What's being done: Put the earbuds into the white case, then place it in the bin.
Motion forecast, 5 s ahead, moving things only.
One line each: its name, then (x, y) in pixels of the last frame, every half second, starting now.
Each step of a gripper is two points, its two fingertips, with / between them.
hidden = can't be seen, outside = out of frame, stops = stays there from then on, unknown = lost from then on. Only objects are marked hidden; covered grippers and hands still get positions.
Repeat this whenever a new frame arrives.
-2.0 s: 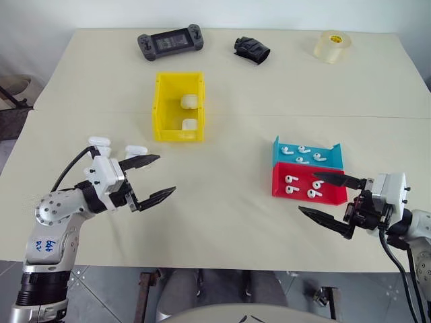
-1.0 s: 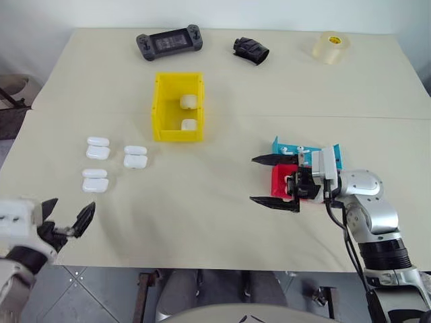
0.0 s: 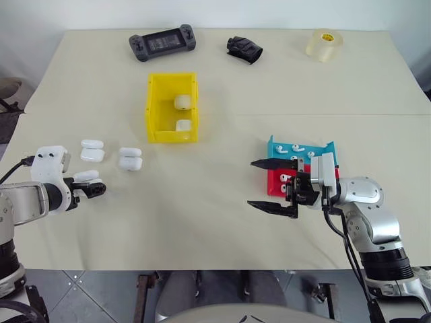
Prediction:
white earbud case: (88, 182) (88, 182) (88, 182) (92, 182) (154, 189) (217, 197) (264, 205) (258, 206) (253, 207) (249, 207) (249, 207)
left gripper: (78, 186)/(106, 187) (78, 185)/(106, 185) (78, 186)/(108, 186) (78, 188)/(108, 188) (146, 187)/(165, 201) (213, 185)/(223, 214) (265, 188)/(267, 227) (259, 189)/(262, 228) (254, 189)/(257, 229) stops
right gripper: (251, 164)/(246, 202) (250, 165)/(244, 203) (249, 164)/(244, 202) (249, 163)/(244, 201) (298, 176)/(285, 211) (347, 188)/(327, 221) (381, 195)/(358, 227) (353, 189)/(339, 220) (326, 183)/(320, 213) (310, 188)/(308, 204) (306, 190)/(306, 199)

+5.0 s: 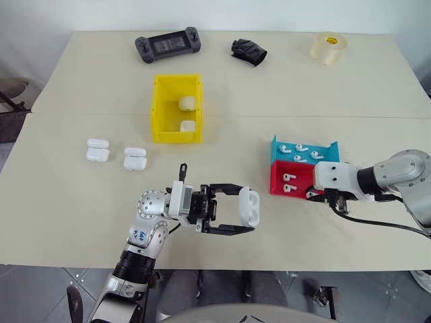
white earbud case: (249, 207) (249, 207) (250, 192) (248, 176) (247, 167) (249, 167) (251, 169) (249, 167) (244, 173) (237, 189) (240, 197)
white earbud: (312, 195) (308, 196) (292, 148) (274, 147) (261, 149) (259, 152) (263, 159) (260, 160) (250, 164) (243, 181) (246, 190)
left gripper: (251, 190)/(255, 229) (251, 189)/(255, 229) (251, 175)/(256, 215) (247, 162)/(255, 200) (246, 155)/(256, 192) (248, 155)/(258, 192) (249, 156)/(259, 194) (247, 155)/(257, 192) (242, 158)/(251, 197) (237, 173)/(242, 212) (240, 180)/(244, 221)
right gripper: (306, 190)/(306, 199) (303, 191)/(303, 200) (290, 141)/(286, 153) (273, 140)/(267, 151) (260, 140)/(253, 150) (259, 144)/(252, 154) (264, 151)/(258, 162) (269, 151)/(259, 169) (304, 159)/(283, 192) (347, 172)/(322, 200) (343, 131)/(324, 160)

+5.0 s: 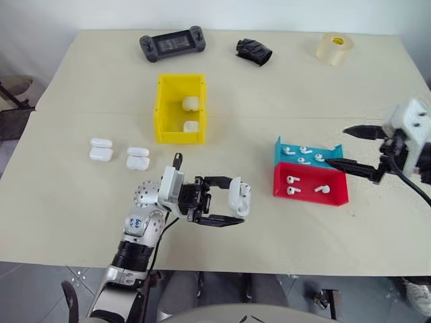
white earbud case: (240, 197) (245, 197) (246, 193) (246, 191) (247, 190) (246, 190) (246, 168) (249, 161) (251, 157) (249, 153) (245, 157)
white earbud: (246, 190) (251, 189) (252, 185) (252, 182) (253, 182) (251, 182) (251, 160) hidden hidden (254, 145) (253, 143)
white earbud: (321, 158) (321, 156) (319, 157) (319, 154) (317, 153) (312, 151) (298, 141) (270, 142) (258, 148) (256, 155) (255, 157)
left gripper: (240, 180)/(244, 221) (245, 180)/(251, 220) (246, 177)/(252, 216) (246, 176)/(253, 215) (247, 174)/(255, 214) (246, 174)/(253, 214) (244, 154)/(253, 191) (247, 148)/(257, 184) (249, 145)/(259, 180) (246, 142)/(257, 176) (244, 146)/(252, 178)
right gripper: (343, 131)/(324, 160) (330, 132)/(319, 157) (323, 139)/(317, 163) (319, 147)/(317, 158) (314, 146)/(312, 157) (312, 146)/(310, 154) (297, 136)/(293, 146) (270, 138)/(265, 147) (259, 143)/(253, 151) (258, 151)/(252, 161) (264, 156)/(257, 168)

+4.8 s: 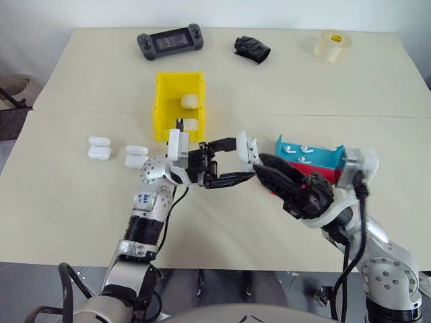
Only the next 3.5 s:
white earbud case: (247, 151) (243, 167) (244, 177) (237, 155) (193, 98) (171, 97) (175, 111) (176, 111)
left gripper: (244, 140)/(255, 174) (243, 154)/(247, 184) (246, 164)/(245, 192) (235, 143)/(240, 169) (184, 93)/(204, 109) (166, 75)/(193, 89) (166, 120)/(185, 147) (158, 156)/(170, 189)
right gripper: (259, 154)/(253, 166) (271, 158)/(263, 171) (263, 165)/(257, 174) (259, 171)/(255, 177) (297, 161)/(284, 181) (308, 151)/(287, 179) (301, 154)/(283, 186) (300, 163)/(286, 197)

